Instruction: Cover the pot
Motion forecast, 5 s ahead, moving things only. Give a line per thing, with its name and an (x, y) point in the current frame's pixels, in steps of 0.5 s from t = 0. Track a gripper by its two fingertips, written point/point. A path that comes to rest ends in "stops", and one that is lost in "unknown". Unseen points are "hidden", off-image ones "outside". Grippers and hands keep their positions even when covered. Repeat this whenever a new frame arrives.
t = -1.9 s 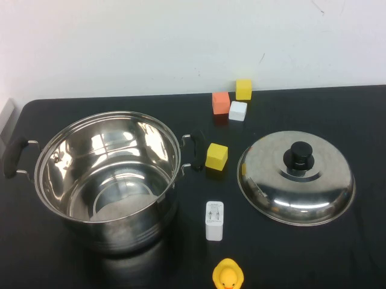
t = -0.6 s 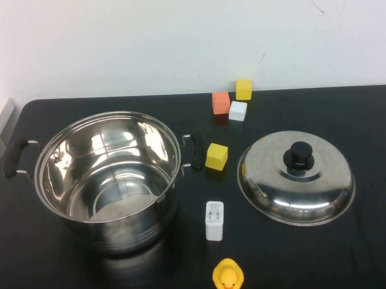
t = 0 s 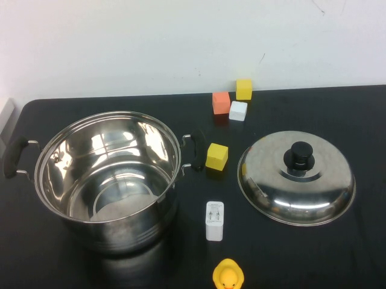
robot's right gripper: outside outside outside outside (336, 94)/(336, 93) (304, 127)/(305, 127) (287, 137)/(288, 137) (267, 143)/(268, 142) (281, 140)/(288, 137) (273, 150)/(308, 133) (296, 156)/(332, 143)

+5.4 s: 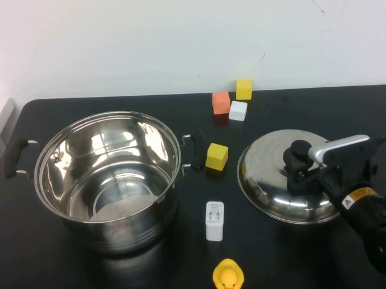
steel lid with black knob: (296, 176) (294, 174) (273, 158) (210, 150) (143, 147) (78, 145) (54, 160) (56, 169) (57, 173) (57, 178) (57, 181)
steel pot with black handles: (107, 182) (107, 182) (100, 182) (86, 188) (72, 195) (62, 200) stops
robot's right gripper: (289, 158)/(322, 149) (283, 151)/(311, 143) (256, 123)/(272, 112) (213, 110)/(223, 93) (153, 102)/(164, 82) (46, 114)/(59, 95) (9, 140)/(24, 120) (21, 145)/(34, 125) (24, 153)/(38, 134) (22, 153)/(37, 135) (23, 155)/(38, 137)

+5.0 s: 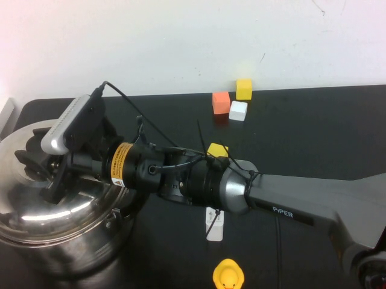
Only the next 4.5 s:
robot's right gripper: (23, 155)/(38, 137) (22, 155)/(37, 138) (17, 157)/(38, 132) (82, 78)/(83, 75) (218, 112)/(219, 111) (330, 169)/(330, 168) outside outside outside outside

